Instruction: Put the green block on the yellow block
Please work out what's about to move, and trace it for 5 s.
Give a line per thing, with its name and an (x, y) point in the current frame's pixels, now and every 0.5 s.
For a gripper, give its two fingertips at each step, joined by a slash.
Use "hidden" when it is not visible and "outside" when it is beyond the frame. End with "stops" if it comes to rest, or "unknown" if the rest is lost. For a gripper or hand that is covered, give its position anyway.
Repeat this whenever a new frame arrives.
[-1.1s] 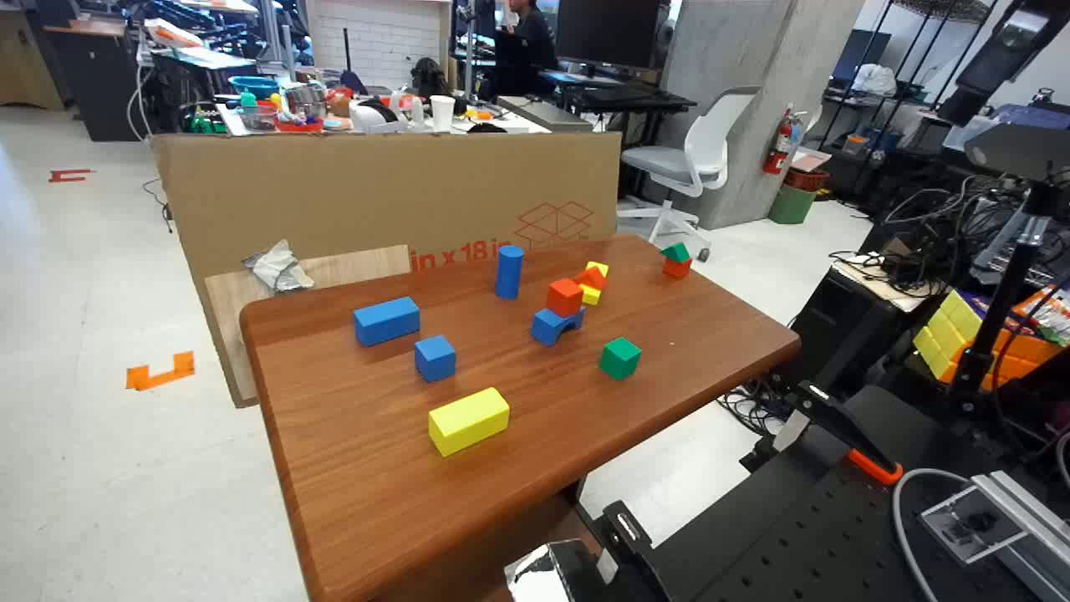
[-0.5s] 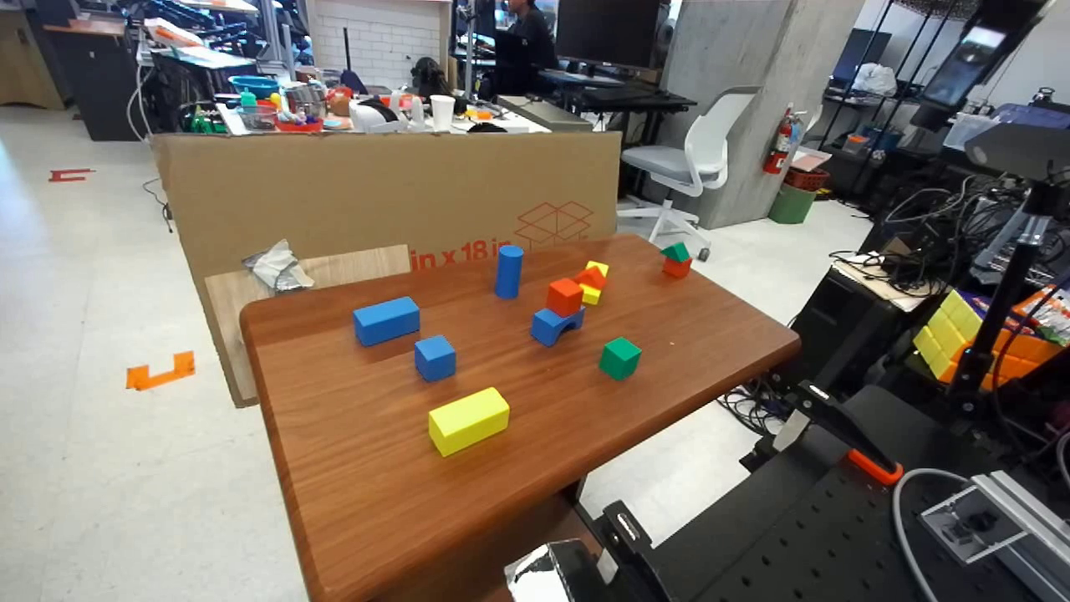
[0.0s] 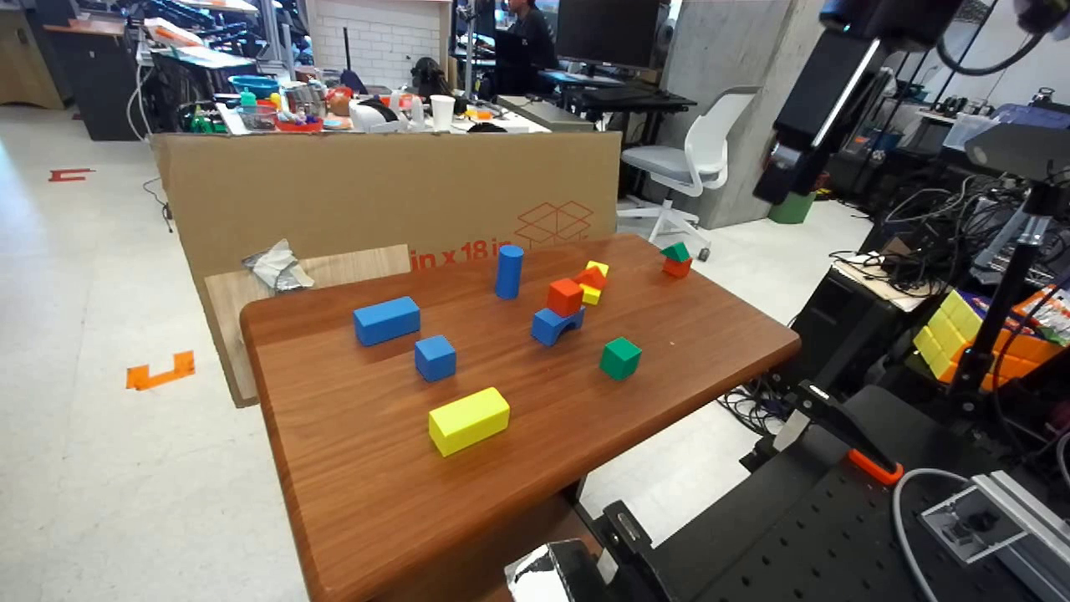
green cube block: (620, 358) (620, 358) (620, 358) (620, 358) (620, 358) (620, 360) (610, 367) (559, 350) (532, 353) (512, 362) (493, 373)
gripper: (795, 194)/(769, 203) (733, 264)/(702, 286) (698, 302)/(658, 328) (667, 330)/(624, 361) (642, 347)/(598, 381) (617, 360)/(597, 377) (615, 368)/(599, 384) (559, 350)/(538, 368) (513, 331)/(486, 347) (508, 354)/(479, 368) (496, 370)/(465, 383)

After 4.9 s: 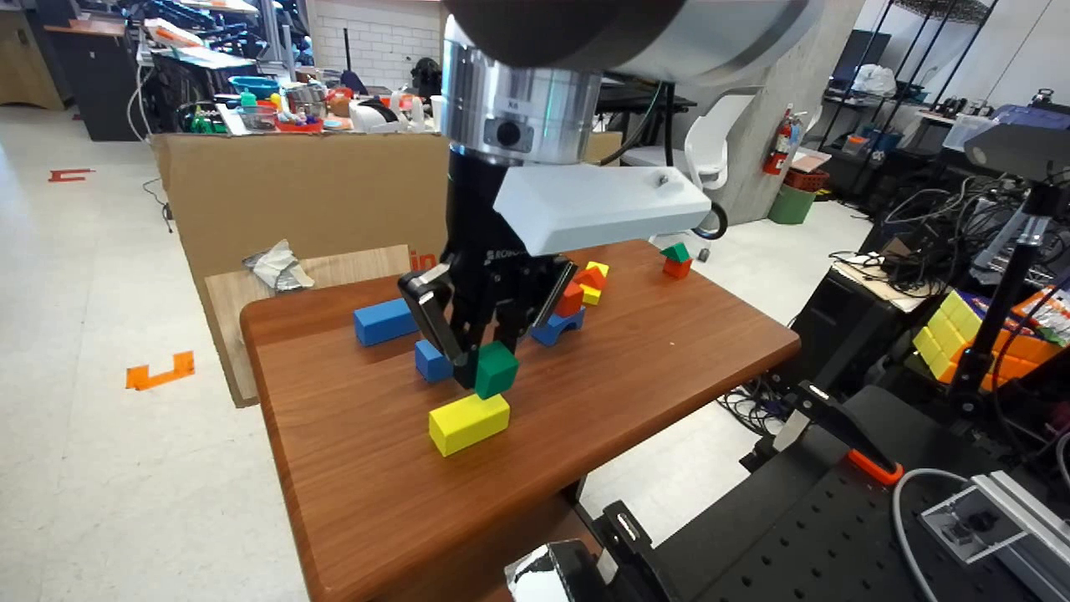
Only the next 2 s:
green cube block: (495, 370) (479, 392) (471, 398) stops
gripper: (498, 368)/(467, 381) (484, 390)/(452, 403) (480, 397)/(446, 410) (504, 388)/(422, 423) (525, 324)/(431, 365)

